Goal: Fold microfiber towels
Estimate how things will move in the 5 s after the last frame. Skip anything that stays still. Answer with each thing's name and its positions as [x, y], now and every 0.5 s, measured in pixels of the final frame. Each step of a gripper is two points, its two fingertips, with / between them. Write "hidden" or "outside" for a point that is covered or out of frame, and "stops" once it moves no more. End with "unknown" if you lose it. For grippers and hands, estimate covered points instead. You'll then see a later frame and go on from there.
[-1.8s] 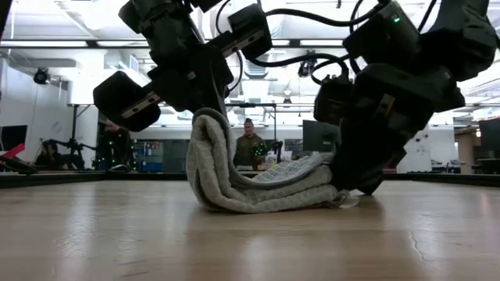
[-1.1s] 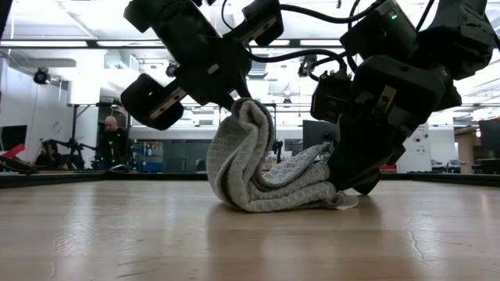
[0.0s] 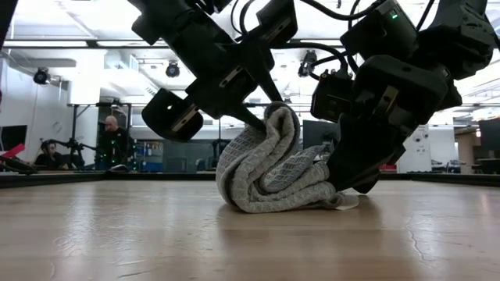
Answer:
gray microfiber towel: [273, 165] [275, 169] [275, 170] [275, 171] [276, 172] [281, 175] [286, 179] stops
robot's left gripper: [270, 132]/[286, 118] [286, 117]/[303, 98] [286, 121]/[303, 103] [282, 125]/[299, 107] [284, 132]/[301, 114] [312, 173]/[329, 153] [316, 172]/[333, 151] [316, 80]/[327, 60] [253, 50]/[264, 35] [241, 31]/[250, 19] [240, 18]/[245, 8]
robot's right gripper: [314, 193]/[314, 195] [315, 194]/[314, 196] [315, 188]/[315, 190] [329, 135]/[329, 137] [329, 54]/[328, 57] [335, 56]/[334, 59] [337, 59]/[336, 62] [339, 63]/[339, 66] [343, 68]/[342, 71] [347, 38]/[347, 42] outside

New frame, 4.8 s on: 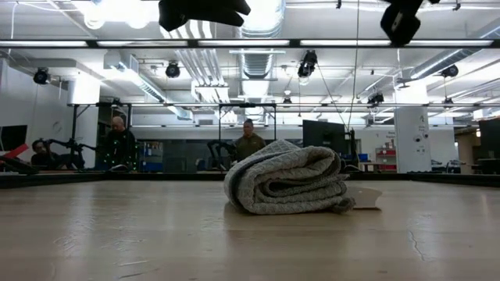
robot's left gripper: [241, 23]/[248, 12] outside outside outside outside outside outside outside outside outside [58, 4]/outside

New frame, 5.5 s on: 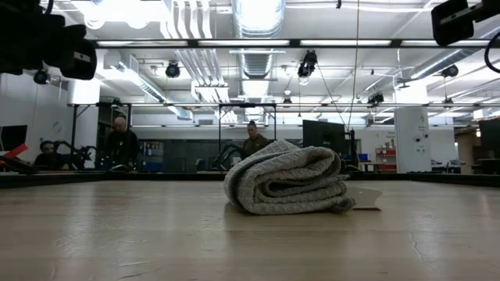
robot's left gripper: [84, 39]/[63, 30] [105, 62]/[91, 56] [105, 69]/[92, 65] stops
robot's right gripper: outside [448, 25]/[442, 29] [415, 51]/[412, 53] [416, 59]/[413, 62] stops

